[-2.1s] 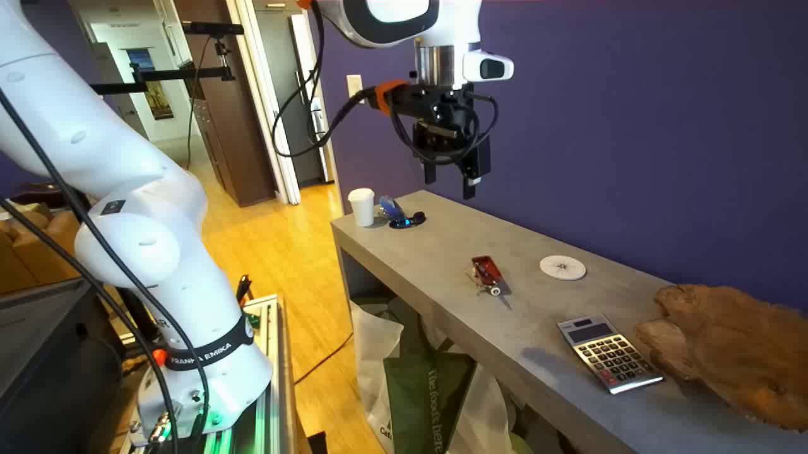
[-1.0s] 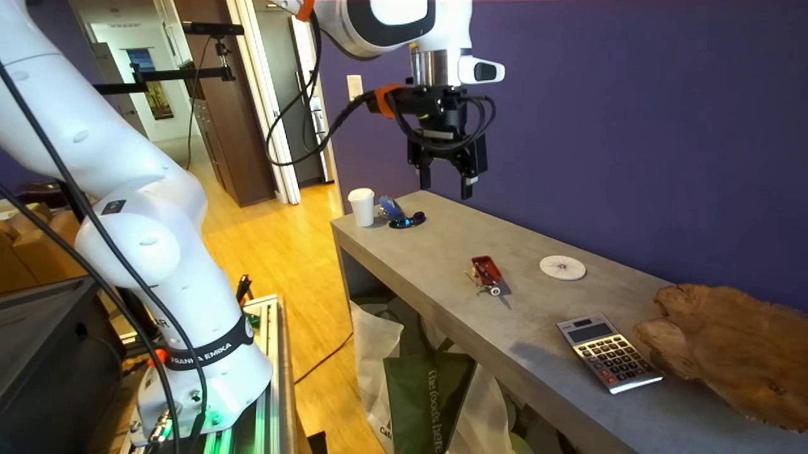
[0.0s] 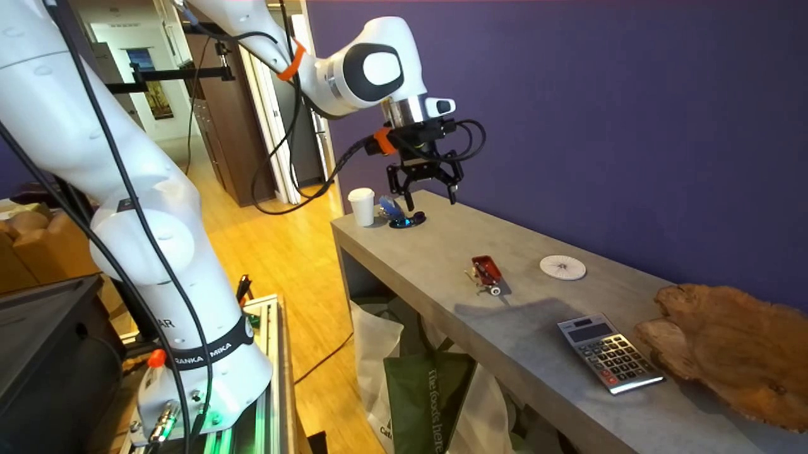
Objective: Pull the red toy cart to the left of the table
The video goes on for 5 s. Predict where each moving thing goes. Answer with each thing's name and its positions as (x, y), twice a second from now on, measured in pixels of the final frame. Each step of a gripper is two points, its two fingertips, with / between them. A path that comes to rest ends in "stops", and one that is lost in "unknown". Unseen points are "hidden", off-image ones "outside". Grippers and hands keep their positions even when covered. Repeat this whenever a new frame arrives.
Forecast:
dark blue pen: (487, 276) (487, 276) (487, 276) (487, 276) (487, 276) (487, 276) (487, 276) (489, 276) (489, 274) (482, 272) (471, 269)
gripper: (453, 203)/(415, 210) (453, 220)/(416, 230) (458, 229)/(424, 246) (460, 229)/(427, 247) (466, 237)/(435, 257) (472, 252)/(442, 271) (475, 264)/(456, 276) (469, 269)/(467, 271) (468, 270)/(467, 271) (461, 267)/(460, 268) (451, 269)/(450, 270)

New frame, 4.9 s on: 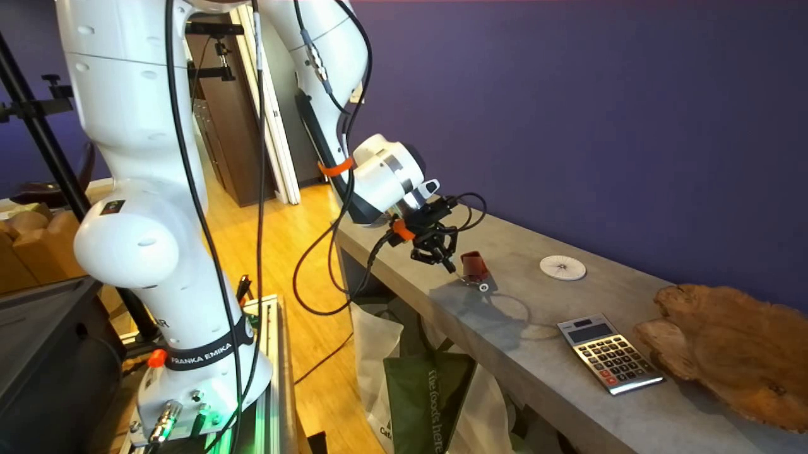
red toy cart: (475, 269) (468, 267) (460, 266) (453, 265) (446, 265) (447, 264) (447, 264) (450, 264) (456, 264) (466, 267) (473, 272)
dark blue pen: (473, 270) (463, 267) (453, 265) (444, 261) (434, 259) (435, 258) (436, 257) (438, 256) (444, 257) (453, 260) (461, 264)
gripper: (453, 269)/(452, 270) (444, 267)/(443, 267) (435, 261)/(434, 262) (425, 259)/(424, 259) (416, 252)/(415, 252) (417, 247)/(415, 247) (417, 247)/(416, 248) (420, 247)/(419, 248) (427, 246)/(426, 246) (437, 249)/(436, 250) (447, 250)/(446, 250)

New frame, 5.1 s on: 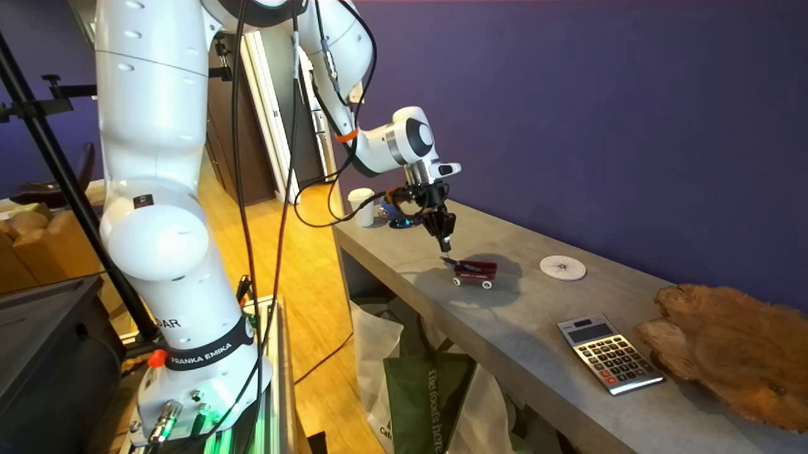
red toy cart: (473, 272) (477, 271) (476, 266) (470, 259) (470, 257) (471, 256) (470, 248) (463, 237) (453, 228) (444, 218) (442, 211)
dark blue pen: (462, 265) (466, 264) (465, 262) (437, 267) (429, 269) stops
gripper: (448, 250)/(447, 250) (453, 249)/(452, 249) (450, 251)/(449, 251) (447, 253)/(446, 253) (446, 252)/(445, 252) (447, 249)/(446, 249) (448, 240)/(447, 240) (450, 228)/(449, 228) (441, 221)/(440, 221) (432, 209)/(431, 209) (432, 203)/(431, 203)

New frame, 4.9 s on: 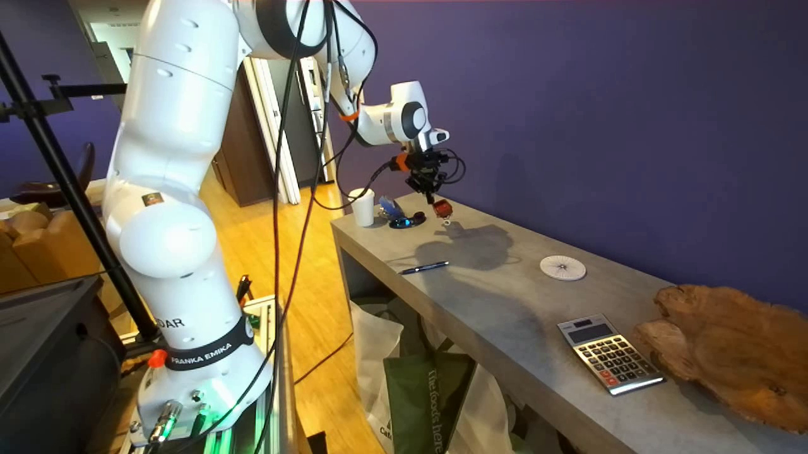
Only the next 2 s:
gripper: (432, 203)/(431, 203) (433, 207)/(432, 207) (438, 206)/(424, 206) (441, 204)/(414, 204) (434, 216)/(406, 210)

